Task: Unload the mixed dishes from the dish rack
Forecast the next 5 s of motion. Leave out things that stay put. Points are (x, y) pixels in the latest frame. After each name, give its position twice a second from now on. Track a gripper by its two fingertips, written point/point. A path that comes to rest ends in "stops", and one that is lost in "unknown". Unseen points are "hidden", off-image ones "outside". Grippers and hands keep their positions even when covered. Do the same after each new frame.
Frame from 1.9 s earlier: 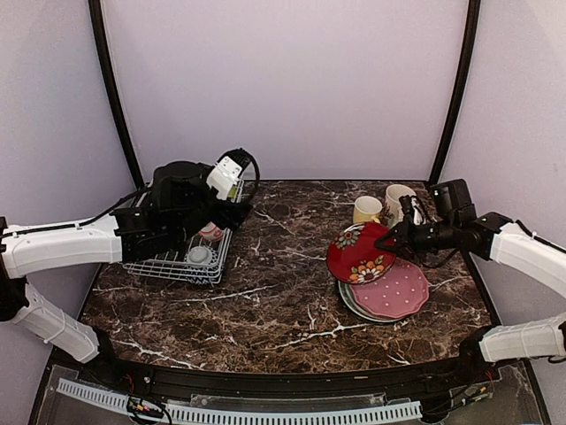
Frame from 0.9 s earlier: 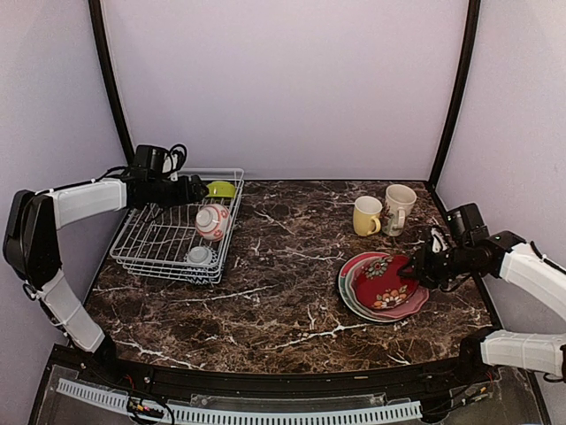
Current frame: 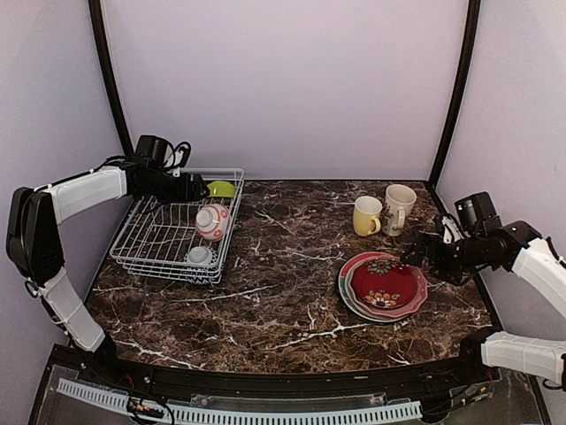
lime green bowl: (220, 189) (220, 189) (220, 189) (220, 189) (221, 188) (222, 187) (220, 187) (220, 188) (218, 189) (218, 186) (207, 154)
robot's left gripper: (185, 196)/(208, 193) (190, 185)/(213, 182) (201, 193)/(219, 175) (206, 204)/(220, 180) (213, 193)/(218, 177) (216, 185)/(216, 176) (216, 183)/(215, 172) (219, 187)/(225, 171) (222, 177)/(225, 172) (225, 173)/(226, 171) (215, 145)/(216, 143)
robot's right gripper: (402, 258)/(429, 272) (402, 252)/(429, 265) (400, 250)/(426, 263) (401, 248)/(427, 261) (399, 250)/(424, 264) (398, 250)/(423, 265) (399, 248)/(423, 264) (399, 249)/(424, 264) (399, 249)/(423, 265) (400, 249)/(424, 265) (399, 242)/(424, 257)

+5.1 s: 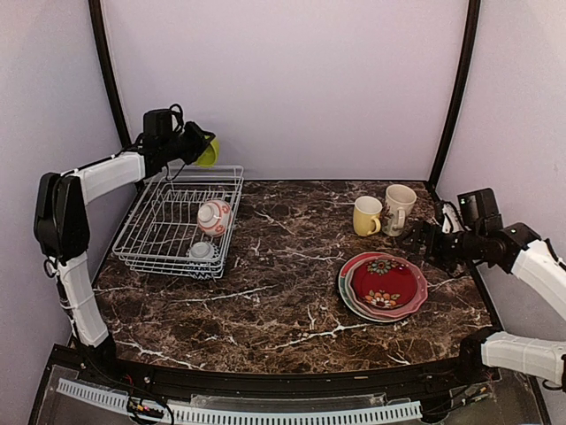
lime green bowl: (205, 149) (243, 175) (271, 200) (279, 219) (279, 223) (281, 224) (288, 230) (303, 229) (312, 228) stops
robot's left gripper: (213, 138)/(214, 137) (246, 151)/(247, 151) (275, 227)/(276, 229) (280, 245)/(281, 247) (279, 254)/(279, 257) (278, 256)/(279, 259) (282, 271)/(282, 274) (278, 238)/(282, 277) (215, 163)/(242, 188) (174, 174)/(201, 173) (184, 193)/(209, 187)
robot's right gripper: (399, 242)/(424, 257) (385, 224)/(409, 238) (317, 206)/(337, 220) (287, 203)/(303, 220) (276, 214)/(295, 229) (275, 224)/(295, 227) (298, 245)/(301, 244) (320, 235)/(321, 235) (327, 224)/(329, 224) (329, 228)/(332, 228) (319, 222)/(338, 220)

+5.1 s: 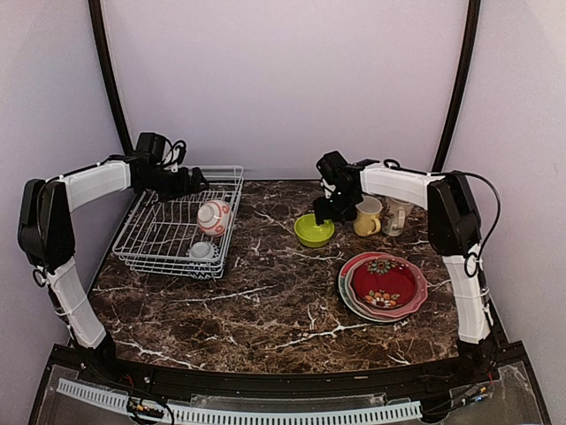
white bowl with red pattern: (214, 218) (214, 218) (214, 218) (215, 216) (217, 211) (216, 211) (216, 211) (216, 210) (215, 207) (212, 199) (213, 192)
robot's left gripper: (185, 194)/(210, 187) (195, 211)/(219, 204) (193, 217)/(215, 208) (199, 216)/(216, 209) (198, 220)/(218, 213) (195, 211)/(215, 204) (199, 210)/(216, 204) (201, 211)/(216, 205) (202, 209)/(214, 204) (194, 190)/(207, 185) (195, 189)/(208, 183)
robot's right gripper: (318, 222)/(340, 220) (317, 207)/(344, 205) (318, 217)/(345, 214) (319, 220)/(346, 217) (318, 219)/(345, 216) (314, 219)/(342, 216) (312, 220)/(340, 217) (311, 221)/(338, 218) (308, 221)/(337, 218) (300, 214)/(329, 213) (262, 192)/(284, 203)

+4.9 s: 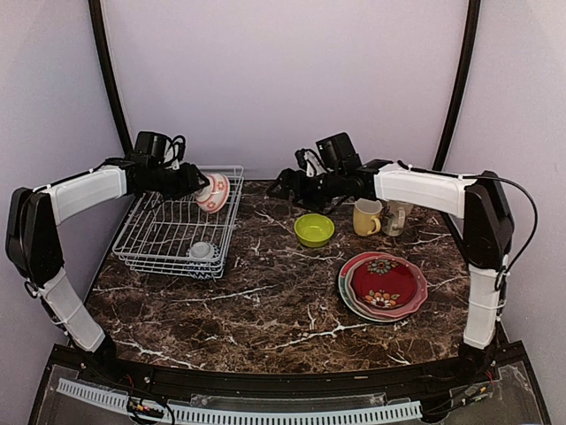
white bowl with red pattern: (212, 192) (218, 192) (233, 196) (257, 204) (281, 212) (305, 220) (317, 224) stops
blue and white zigzag bowl: (203, 259) (203, 259) (203, 259) (203, 259) (203, 259) (203, 259) (203, 259) (203, 259) (203, 259) (202, 255) (197, 244)
robot's left gripper: (195, 189)/(208, 183) (201, 189)/(213, 182) (215, 191)/(226, 184) (221, 185)/(230, 179) (205, 175)/(224, 167) (204, 174)/(224, 168) (204, 177)/(225, 170) (197, 185)/(221, 182) (186, 249)/(211, 247) (183, 255)/(208, 256) (182, 240)/(198, 238)
robot's right gripper: (267, 194)/(292, 204) (239, 184)/(251, 198) (234, 182)/(237, 191) (241, 199)/(241, 199) (270, 186)/(271, 187) (300, 226)/(301, 225) (295, 223)/(309, 217) (306, 217)/(331, 209) (303, 227)/(327, 219) stops

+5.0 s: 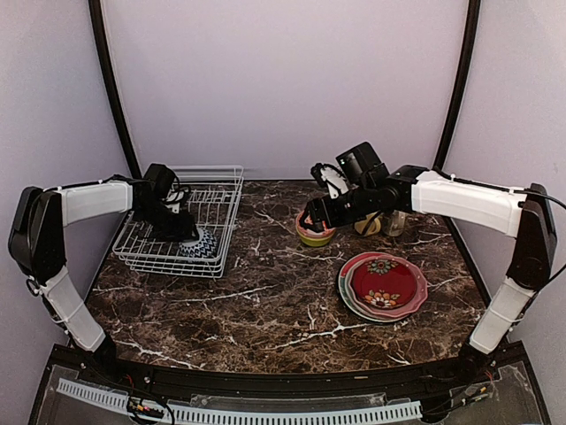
blue and white zigzag bowl: (197, 244) (195, 242) (200, 243) (207, 245) (207, 245) (207, 245) (207, 243) (204, 232) (227, 194) (272, 181) (297, 184)
robot's left gripper: (182, 240)/(198, 238) (179, 238)/(193, 234) (154, 251)/(169, 241) (161, 240)/(184, 228) (185, 256)/(201, 234) (190, 259)/(206, 234) (195, 250)/(206, 232) (192, 243)/(202, 226) (196, 195)/(202, 178) (266, 189)/(264, 174) (276, 188)/(268, 170)
robot's right gripper: (300, 224)/(324, 218) (299, 224)/(323, 219) (297, 225)/(320, 220) (295, 227)/(319, 222) (291, 228)/(315, 223) (291, 227)/(314, 222) (291, 227)/(314, 222) (291, 228)/(315, 223) (281, 215)/(303, 214) (280, 196)/(284, 200) (290, 181)/(288, 181)

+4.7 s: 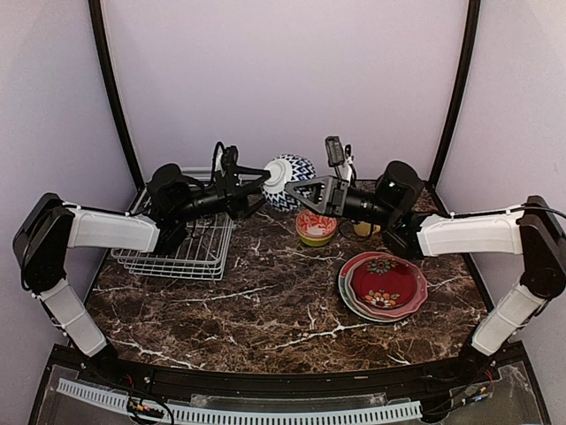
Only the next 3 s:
blue and white zigzag bowl: (289, 182) (302, 184) (313, 187) (322, 207) (320, 217) stops
robot's left gripper: (272, 191)/(268, 174) (272, 197)/(266, 177) (193, 199)/(210, 186) (183, 211)/(205, 201) (183, 211)/(205, 201) (168, 190)/(193, 182) (109, 140)/(135, 132)
robot's right gripper: (286, 188)/(285, 190) (291, 185)/(290, 185) (299, 186)/(301, 186) (309, 216)/(311, 215) (308, 223)/(312, 220) (306, 217)/(331, 202) (380, 151)/(415, 140)

